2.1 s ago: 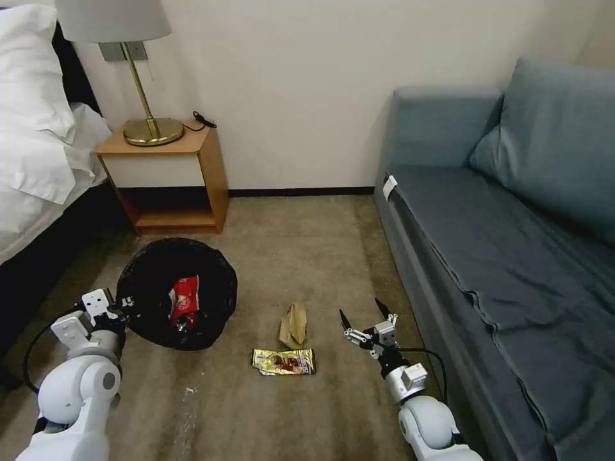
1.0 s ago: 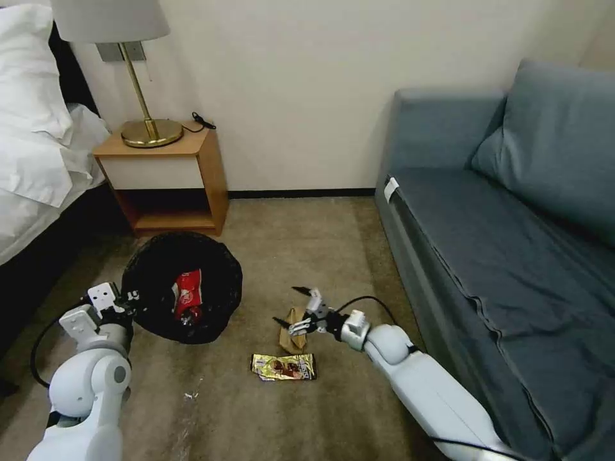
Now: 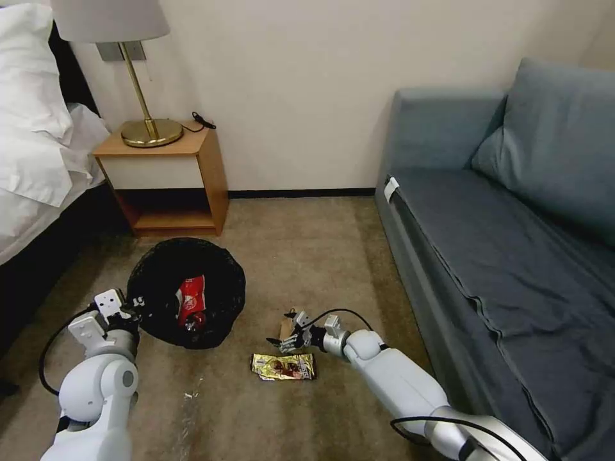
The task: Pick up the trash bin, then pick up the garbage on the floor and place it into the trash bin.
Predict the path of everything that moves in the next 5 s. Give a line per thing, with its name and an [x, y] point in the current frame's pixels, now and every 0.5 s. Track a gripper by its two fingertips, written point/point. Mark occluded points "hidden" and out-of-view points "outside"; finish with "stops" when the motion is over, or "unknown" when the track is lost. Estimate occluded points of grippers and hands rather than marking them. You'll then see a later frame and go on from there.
crumpled brown paper bag: [293, 330] [293, 330] [292, 330] [291, 329] [290, 327] [289, 326] [305, 272] [292, 205] [237, 175] [199, 205] [174, 238]
robot's left gripper: [139, 294]/[139, 294] [139, 293]/[140, 293] [140, 296]/[141, 295] [140, 296]/[140, 296] [134, 293]/[134, 293] [134, 294]/[135, 294] [140, 291]/[141, 291] [145, 293]/[146, 293] [147, 293]/[148, 293] [150, 294]/[151, 293] [152, 291]/[153, 290]
robot's right gripper: [286, 316]/[269, 340] [288, 319]/[268, 339] [299, 318]/[277, 337] [298, 327]/[278, 339] [295, 329]/[287, 334] [293, 327]/[293, 327] [314, 269]/[314, 269] [295, 204]/[295, 204] [247, 182]/[247, 182] [200, 204]/[200, 204] [187, 243]/[187, 243]

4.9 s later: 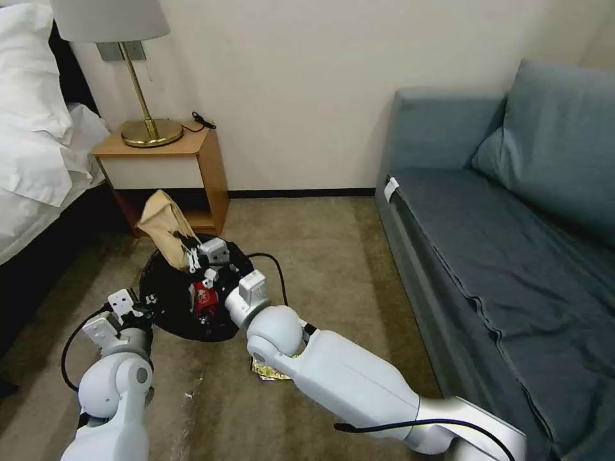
crumpled brown paper bag: [168, 229] [197, 277] [214, 300] [216, 300] [210, 300] [211, 301] [212, 304] [210, 304] stops
robot's left gripper: [152, 291]/[153, 291] [152, 293]/[152, 293] [153, 294]/[153, 294] [149, 294]/[150, 294] [143, 295]/[144, 295] [146, 298]/[146, 297] [144, 301]/[145, 301] stops
robot's right gripper: [183, 239]/[183, 239] [202, 253]/[193, 257] [213, 244]/[183, 258] [267, 203]/[230, 217] [294, 232]/[270, 256] [287, 315]/[278, 348] [294, 340]/[285, 372] [299, 348]/[290, 380] [300, 359]/[293, 383] [296, 357]/[294, 364] [308, 345]/[299, 367]

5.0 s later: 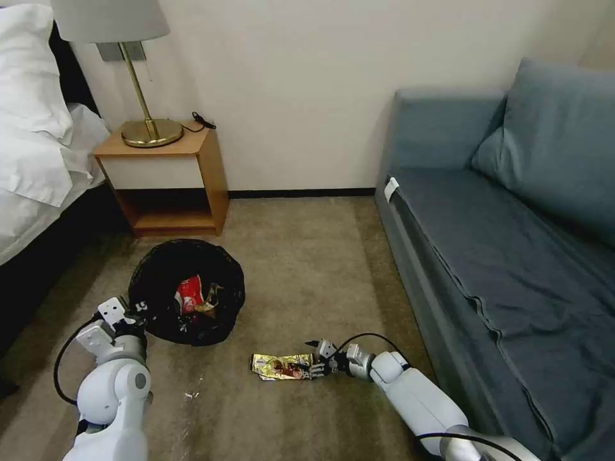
yellow snack wrapper: [283, 367] [283, 365] [283, 364] [281, 362] [277, 360] [276, 357] [278, 358] [278, 358] [278, 358] [278, 356] [275, 353]
robot's right gripper: [308, 345]/[299, 367] [313, 348]/[301, 377] [311, 358]/[301, 384] [310, 356]/[306, 367] [307, 362]/[307, 362] [312, 353]/[312, 353] [315, 344]/[312, 348] [289, 340]/[279, 363] [289, 338]/[275, 366] [291, 346]/[276, 373] [289, 347]/[274, 373]

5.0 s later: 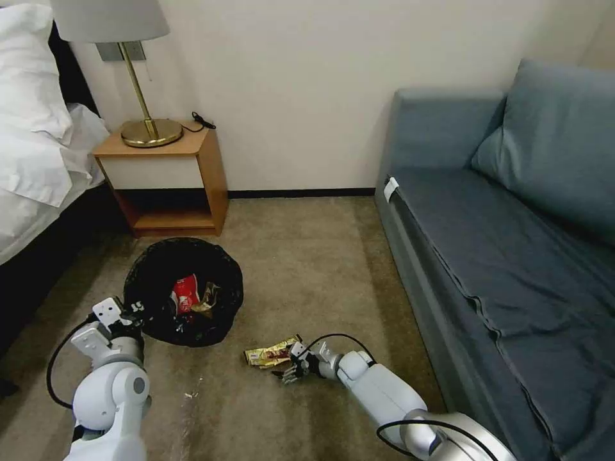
trash bin with black liner: [184, 292] [184, 291] [185, 290] [184, 290] [187, 289] [190, 289] [194, 289] stops
yellow snack wrapper: [275, 353] [276, 353] [276, 349] [286, 311] [306, 257] [243, 210] [160, 200] [164, 258] [181, 292] [187, 297] [187, 296]
robot's left gripper: [136, 299]/[136, 299] [136, 298]/[137, 298] [137, 298]/[138, 297] [137, 298]/[137, 298] [141, 296]/[142, 296] [145, 297]/[146, 297] [150, 298]/[151, 297] [153, 296]/[153, 295] [153, 296]/[154, 295] [153, 292]/[153, 291] [155, 287]/[155, 287]
robot's right gripper: [289, 347]/[274, 373] [286, 354]/[279, 367] [285, 357]/[285, 358] [291, 331]/[291, 331] [316, 273]/[316, 273] [252, 220]/[252, 220] [165, 223]/[165, 223] [173, 274]/[172, 274] [191, 261]/[174, 276] [284, 190]/[247, 198] [399, 217]/[362, 218]

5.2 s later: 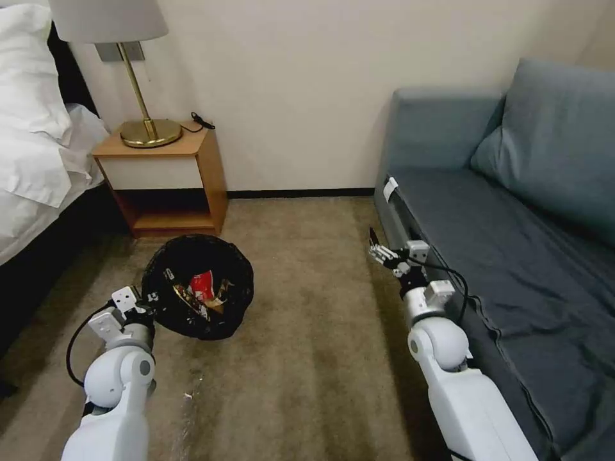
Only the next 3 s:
trash bin with black liner: [198, 287] [186, 288] [172, 283] stops
crumpled brown paper bag: [217, 298] [207, 298] [192, 292] [192, 293] hidden hidden hidden
yellow snack wrapper: [187, 296] [176, 297] [160, 294] [160, 296] [160, 289] stops
robot's left gripper: [153, 290]/[154, 290] [154, 304]/[155, 303] [134, 302]/[135, 301] [137, 306]/[138, 305] [130, 310]/[141, 293] [111, 292]/[147, 267] [150, 247]/[187, 242]
robot's right gripper: [409, 230]/[371, 230] [413, 239]/[375, 240] [416, 247]/[379, 250] [413, 256]/[377, 261] [407, 257]/[371, 263] stops

